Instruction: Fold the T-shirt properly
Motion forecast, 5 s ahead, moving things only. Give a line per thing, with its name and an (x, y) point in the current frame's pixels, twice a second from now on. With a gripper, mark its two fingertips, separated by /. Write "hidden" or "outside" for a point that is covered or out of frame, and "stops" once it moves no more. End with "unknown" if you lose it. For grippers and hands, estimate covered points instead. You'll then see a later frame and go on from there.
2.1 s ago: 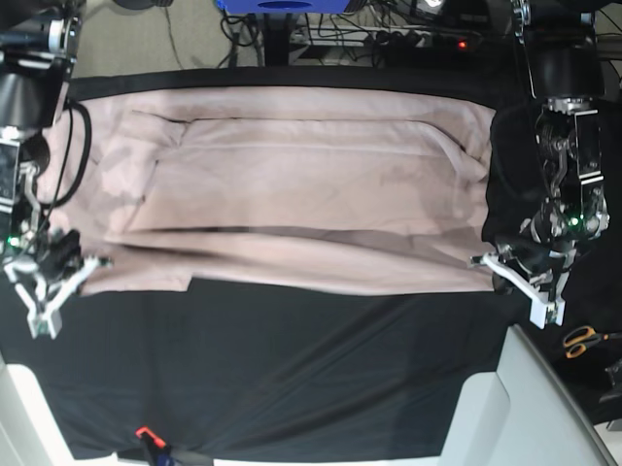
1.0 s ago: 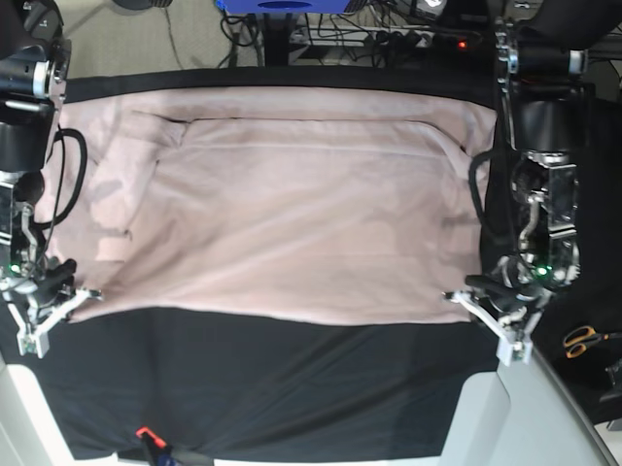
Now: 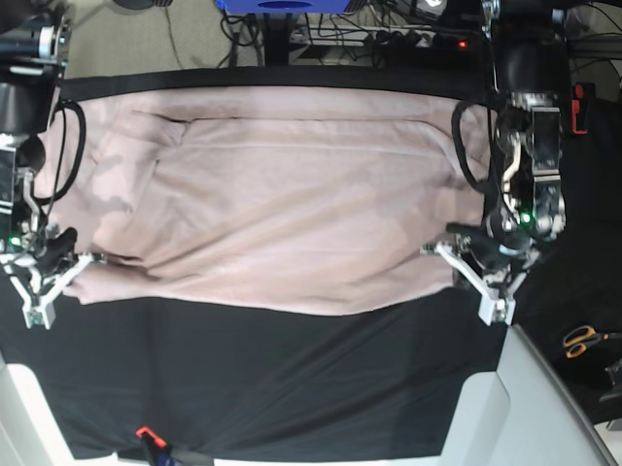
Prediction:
pink T-shirt: (260, 198) (257, 192) (255, 180) (255, 171) (255, 167) (256, 166) stops
robot's left gripper: (460, 284)/(458, 284) (463, 247)/(462, 246) (481, 232)/(479, 232) (476, 211)/(474, 211) (474, 198)/(473, 197) (486, 191)/(484, 191) (482, 189)/(481, 188) (482, 178)/(481, 178) (483, 171)/(481, 171) stops
robot's right gripper: (69, 286)/(68, 286) (62, 258)/(62, 258) (54, 242)/(54, 242) (55, 226)/(54, 226) (55, 205)/(54, 205) (63, 187)/(62, 187) (69, 175)/(68, 175) (67, 174)/(66, 174) (67, 167)/(67, 167) stops

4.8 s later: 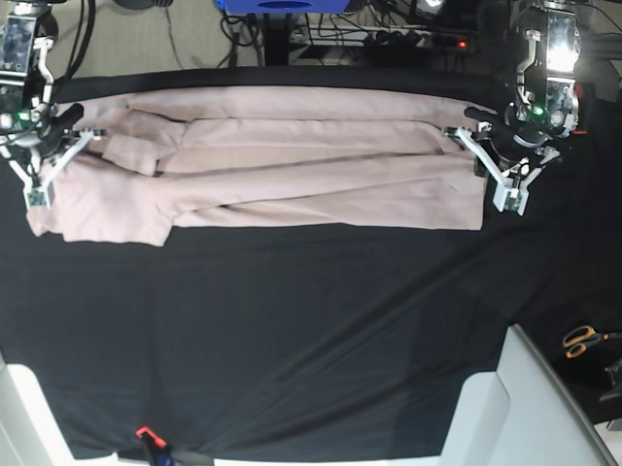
robot's left gripper: (481, 173)/(480, 173) (480, 172)/(479, 171) (478, 172)/(477, 172) (478, 172)/(477, 172) (478, 173)/(477, 172) (478, 173)/(477, 173) (467, 169)/(465, 169) (462, 171)/(460, 170) (467, 183)/(452, 178) (519, 193)/(464, 198) (495, 164)/(449, 160)
robot's right gripper: (63, 167)/(62, 167) (51, 186)/(21, 181) (91, 246)/(62, 249) (94, 244)/(72, 244) (73, 249)/(71, 249) (76, 214)/(74, 214) (74, 176)/(72, 176) (90, 164)/(62, 168) (57, 185)/(24, 184) (58, 178)/(25, 177) (59, 178)/(26, 177)

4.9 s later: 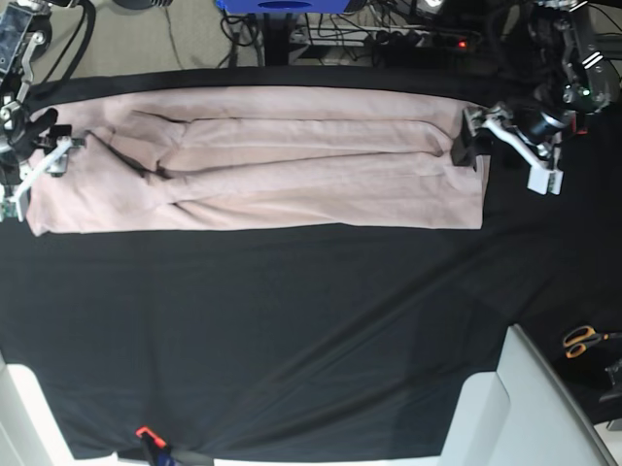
pink T-shirt: (259, 160) (259, 160) (259, 160) (265, 159) (276, 158) (283, 158) (260, 158) (229, 158) (222, 158) (218, 158) (216, 158)
robot's left gripper: (501, 166)/(454, 162) (495, 172)/(453, 174) (475, 178)/(442, 180) (454, 183)/(452, 183) (496, 172)/(493, 173) (495, 177)/(492, 177) (402, 185)/(398, 184) (308, 183)/(303, 182) (267, 191)/(263, 190) (255, 189)/(250, 188) (236, 185)/(201, 171)
robot's right gripper: (59, 178)/(26, 177) (59, 178)/(26, 177) (59, 178)/(26, 177) (59, 179)/(26, 178) (60, 179)/(27, 178) (79, 182)/(46, 183) (80, 183)/(47, 184) (79, 183)/(45, 184) (77, 188)/(43, 189) stops

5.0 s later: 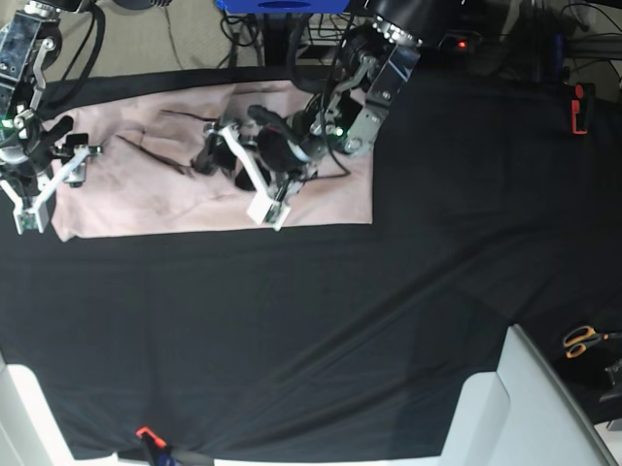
robot's left gripper: (236, 185)/(201, 171) (174, 227)/(126, 191) (367, 212)/(367, 212) (523, 156)/(522, 156) (519, 145)/(518, 145) (520, 145)/(520, 145) (519, 147)/(519, 147) (515, 138)/(515, 138) (515, 142)/(515, 142) stops
robot's right gripper: (77, 189)/(43, 190) (78, 189)/(45, 190) (160, 183)/(124, 200) (290, 138)/(289, 139) (309, 162)/(308, 163) (263, 189)/(263, 190) (234, 221)/(233, 221) (254, 194)/(253, 194) (227, 143)/(227, 143) (222, 145)/(221, 146) (216, 114)/(215, 115)

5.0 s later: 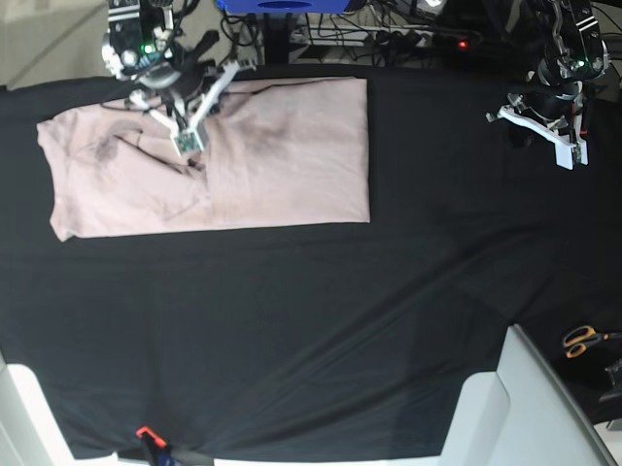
pink T-shirt: (209, 157) (209, 157) (209, 157) (210, 157) (212, 157) (215, 157) (211, 160) (192, 167) (199, 167) (220, 165) (236, 164)
robot's left gripper: (516, 144)/(516, 144) (514, 143)/(513, 143) (514, 142)/(513, 142) (505, 137)/(505, 138) (505, 138)/(505, 138) (502, 129)/(502, 129) (503, 130)/(502, 130) (505, 130)/(504, 130) (505, 122)/(505, 122) (499, 121)/(499, 121) (499, 121)/(499, 121)
robot's right gripper: (216, 114)/(215, 115) (115, 221)/(114, 221) (35, 200)/outside (49, 201)/(27, 175) (101, 191)/(79, 174) (105, 181)/(100, 178) (109, 197)/(107, 196) (62, 218)/(60, 217) (95, 213)/(93, 213) (183, 195)/(180, 196) (231, 189)/(228, 190)

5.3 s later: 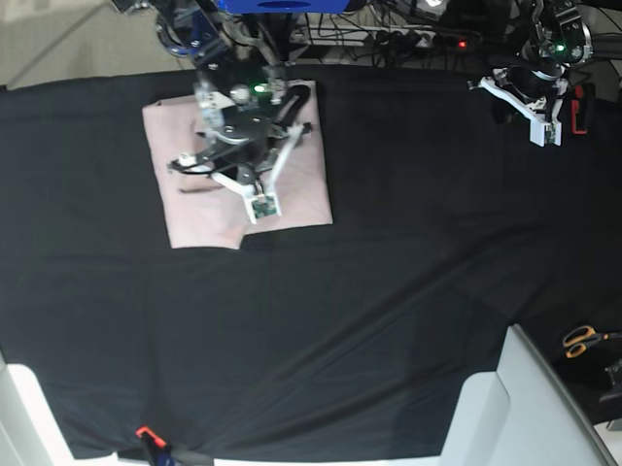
pink T-shirt: (238, 162) (238, 161) (238, 161) (238, 161) (238, 161) (238, 161) (238, 161) (238, 161) (238, 162) (249, 162) (273, 159)
robot's left gripper: (499, 121)/(499, 121) (500, 120)/(499, 120) (500, 117)/(499, 117) (501, 119)/(500, 119) (464, 128)/(464, 128) (428, 139)/(427, 139) (403, 161)/(386, 157) (380, 159)/(339, 146) (316, 164)/(275, 149) (293, 167)/(290, 166) (315, 168)/(313, 165)
robot's right gripper: (251, 187)/(248, 188) (257, 174)/(251, 175) (308, 160)/(282, 169) (311, 189)/(287, 199) (238, 137)/(237, 137) (274, 110)/(273, 111) (204, 158)/(204, 158) (185, 155)/(184, 155) (179, 154)/(178, 154) (99, 151)/(98, 151) (84, 136)/(83, 136)

